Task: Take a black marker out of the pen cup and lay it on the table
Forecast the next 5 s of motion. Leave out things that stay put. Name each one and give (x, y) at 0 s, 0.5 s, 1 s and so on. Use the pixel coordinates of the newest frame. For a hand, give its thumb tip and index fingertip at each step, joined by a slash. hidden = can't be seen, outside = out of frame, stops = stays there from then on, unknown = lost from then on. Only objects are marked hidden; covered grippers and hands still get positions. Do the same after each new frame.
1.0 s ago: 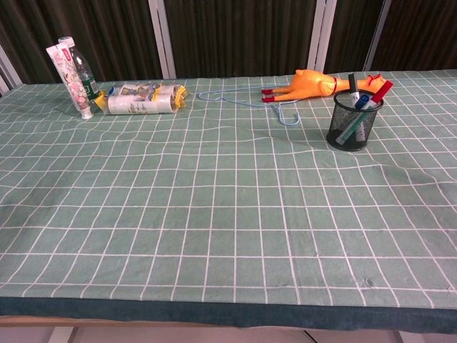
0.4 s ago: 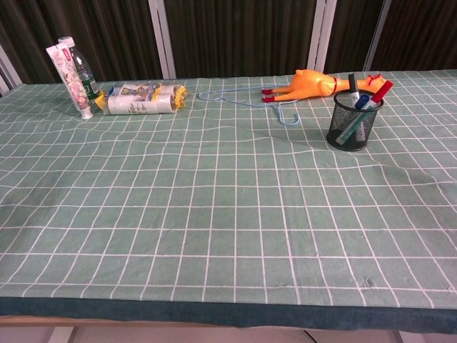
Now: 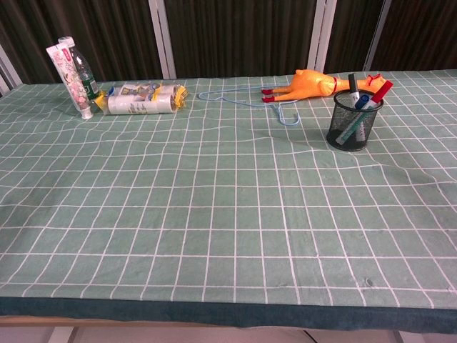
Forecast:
white marker with black cap: (356, 109) (356, 109) (356, 109) (356, 109) (356, 109) (356, 109) (356, 109) (357, 109) (358, 109) (350, 98) (334, 78)
robot hand with black fingers: outside outside (431, 47)/(438, 23) (387, 62)/(393, 48) (362, 73)/(367, 64) (353, 81)/(356, 72) (349, 86)/(352, 76) (348, 88)/(350, 78) (348, 88)/(351, 79) (342, 77)/(342, 69) (326, 54)/(325, 46)

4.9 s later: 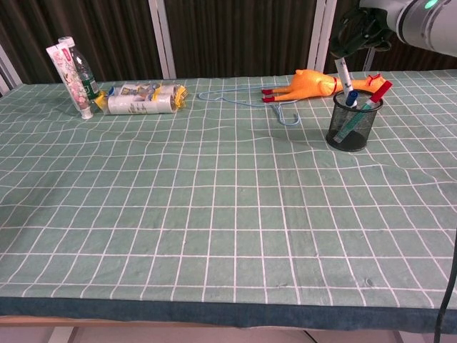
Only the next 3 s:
white marker with black cap: (345, 78) (292, 78) (284, 129) (281, 146) (278, 149) (271, 160) (269, 163)
robot hand with black fingers: (335, 55)/(333, 47) (293, 48)/(292, 40) (280, 106)/(277, 97) (275, 124)/(269, 118) (272, 134)/(262, 109) (319, 108)/(309, 76) outside

